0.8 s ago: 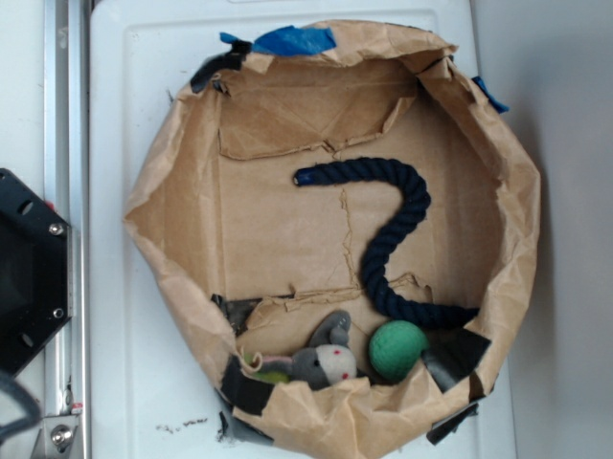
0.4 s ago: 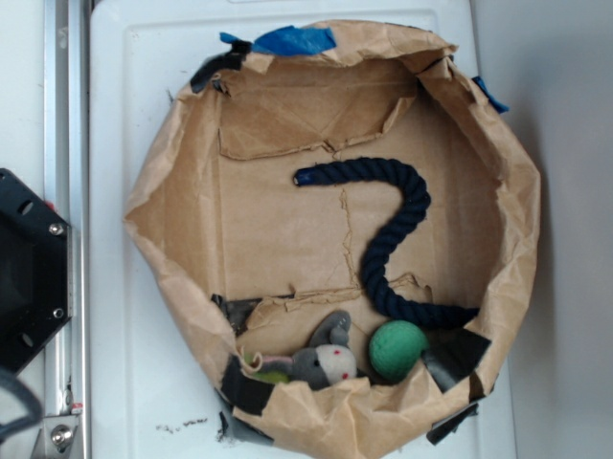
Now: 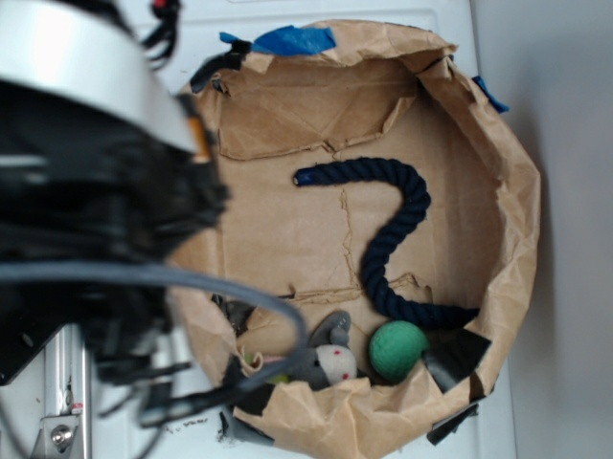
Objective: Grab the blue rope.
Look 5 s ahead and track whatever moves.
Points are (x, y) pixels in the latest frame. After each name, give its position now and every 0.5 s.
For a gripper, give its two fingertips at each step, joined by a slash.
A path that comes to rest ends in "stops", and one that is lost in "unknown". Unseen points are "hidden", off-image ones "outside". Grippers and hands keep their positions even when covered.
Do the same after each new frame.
dark blue rope: (390, 239) (390, 239) (390, 239) (390, 239) (390, 240) (389, 245) (388, 249) (387, 249) (381, 250) (374, 253) (372, 254)
green ball: (398, 350) (398, 350) (398, 350) (398, 350) (398, 351) (395, 353) (391, 355) (391, 355) (389, 359) (387, 364) (387, 367)
robot's right gripper: (146, 197)/(169, 337) (274, 197)/(323, 294) (321, 202)/(377, 277) (335, 209)/(390, 274) (332, 227)/(393, 286) (331, 238)/(395, 292) (334, 244)/(396, 295) (335, 246)/(397, 298) (332, 253)/(394, 306) (326, 266)/(387, 323) (338, 265)/(396, 322)

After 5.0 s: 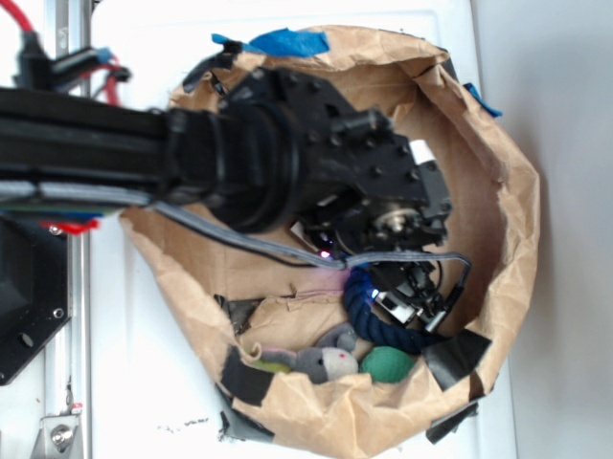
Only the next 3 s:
dark blue rope: (372, 254) (372, 254) (373, 253) (372, 252) (372, 251) (368, 250) (311, 229)
robot's right gripper: (338, 265)/(396, 322) (353, 265)/(408, 321) (362, 272)/(396, 307) (365, 272)/(391, 298) (365, 272)/(391, 299) (362, 267)/(383, 297) (336, 229)/(344, 271)

